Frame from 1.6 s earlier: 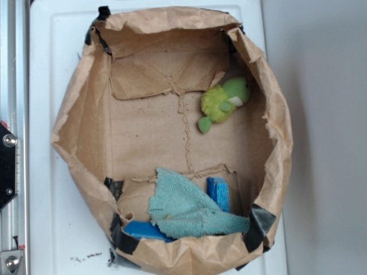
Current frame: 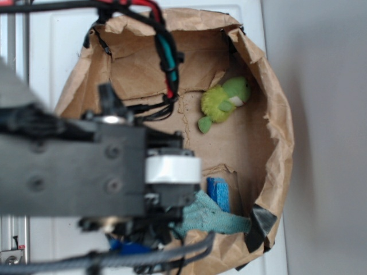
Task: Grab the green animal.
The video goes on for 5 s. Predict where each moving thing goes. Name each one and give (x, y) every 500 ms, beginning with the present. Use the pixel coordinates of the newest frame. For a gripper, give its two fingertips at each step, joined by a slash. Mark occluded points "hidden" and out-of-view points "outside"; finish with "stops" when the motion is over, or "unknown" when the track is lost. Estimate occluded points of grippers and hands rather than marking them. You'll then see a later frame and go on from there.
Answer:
black robot gripper: (138, 137)/(138, 215) (165, 117)/(166, 196) (193, 97)/(195, 177) (214, 86)/(217, 166) (218, 81)/(228, 158) (208, 76)/(232, 146) (208, 74)/(234, 142) (190, 82)/(213, 148) (138, 92)/(159, 158) (227, 100)/(237, 169) (231, 100)/(238, 172)

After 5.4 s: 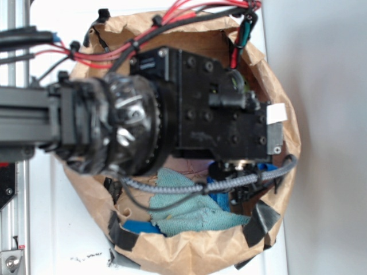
green plush animal: (224, 100) (224, 100) hidden hidden hidden (224, 100) (224, 100) (224, 100) hidden (231, 108) (232, 109)
black robot gripper: (224, 100)/(228, 174) (224, 97)/(226, 174) (226, 91)/(229, 173) (218, 82)/(227, 163) (204, 72)/(221, 148) (192, 63)/(216, 135) (194, 65)/(219, 134) (197, 70)/(223, 136) (201, 74)/(225, 137) (220, 99)/(232, 126) (208, 111)/(216, 134)

